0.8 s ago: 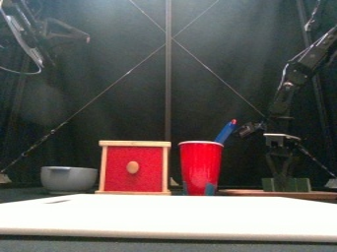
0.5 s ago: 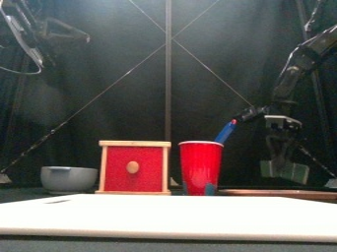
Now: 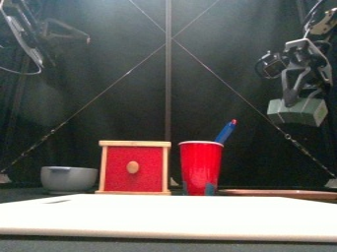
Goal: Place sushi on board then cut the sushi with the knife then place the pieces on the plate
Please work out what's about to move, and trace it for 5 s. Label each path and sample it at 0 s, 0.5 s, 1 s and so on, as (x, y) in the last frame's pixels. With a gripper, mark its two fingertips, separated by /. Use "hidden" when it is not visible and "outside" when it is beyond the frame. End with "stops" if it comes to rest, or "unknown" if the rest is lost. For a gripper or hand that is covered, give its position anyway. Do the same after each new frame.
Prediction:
green toy sushi roll: (297, 112) (278, 115) (260, 137) (227, 155) (204, 166) (196, 180) (192, 186) stops
robot's left gripper: (77, 48)/(77, 48) (77, 50)/(77, 50) (74, 59)/(73, 59) (74, 64)/(74, 63) (74, 71)/(74, 71) (75, 69)/(75, 69) (74, 70)/(74, 70) (77, 62)/(77, 62) (78, 63)/(77, 63) (78, 67)/(78, 66) (78, 69)/(78, 69)
robot's right gripper: (282, 111)/(292, 125) (255, 103)/(268, 123) (234, 125)/(260, 143) (200, 145)/(232, 158) (174, 152)/(209, 164) (167, 149)/(212, 165) (171, 135)/(210, 151) (168, 100)/(188, 119) (200, 72)/(208, 92) (228, 73)/(240, 91) (232, 86)/(245, 103)

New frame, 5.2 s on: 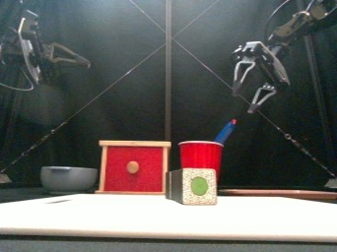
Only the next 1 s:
robot's left gripper: (78, 71)/(78, 71) (77, 76)/(77, 76) (77, 78)/(77, 77)
robot's right gripper: (234, 99)/(248, 115) (223, 115)/(240, 131) (217, 123)/(236, 139)

